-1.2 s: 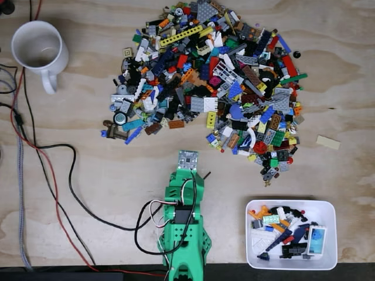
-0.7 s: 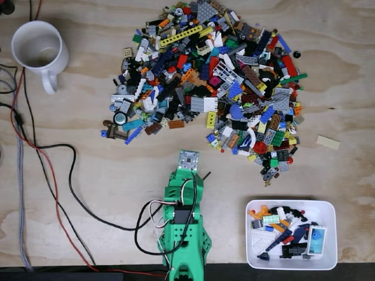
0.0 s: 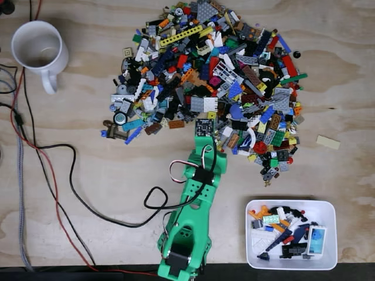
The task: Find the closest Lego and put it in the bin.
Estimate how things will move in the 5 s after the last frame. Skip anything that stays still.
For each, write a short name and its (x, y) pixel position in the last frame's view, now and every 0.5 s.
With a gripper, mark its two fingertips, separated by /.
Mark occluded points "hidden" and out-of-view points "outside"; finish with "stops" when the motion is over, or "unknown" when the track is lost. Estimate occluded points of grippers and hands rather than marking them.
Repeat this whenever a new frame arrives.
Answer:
blue, gray and yellow Lego piece: hidden hidden hidden hidden hidden hidden (267, 153) (280, 200) (278, 226) (274, 227) (274, 227)
gripper: (214, 157)/(208, 156) (227, 152)/(214, 153) (225, 156)/(211, 158) (221, 151)/(209, 155) (222, 150)/(218, 151) (219, 150)/(216, 151) (242, 143)/(239, 143) (276, 227)/(274, 224) (287, 219)/(281, 211) (208, 184)/(208, 184) (181, 184)/(181, 184)

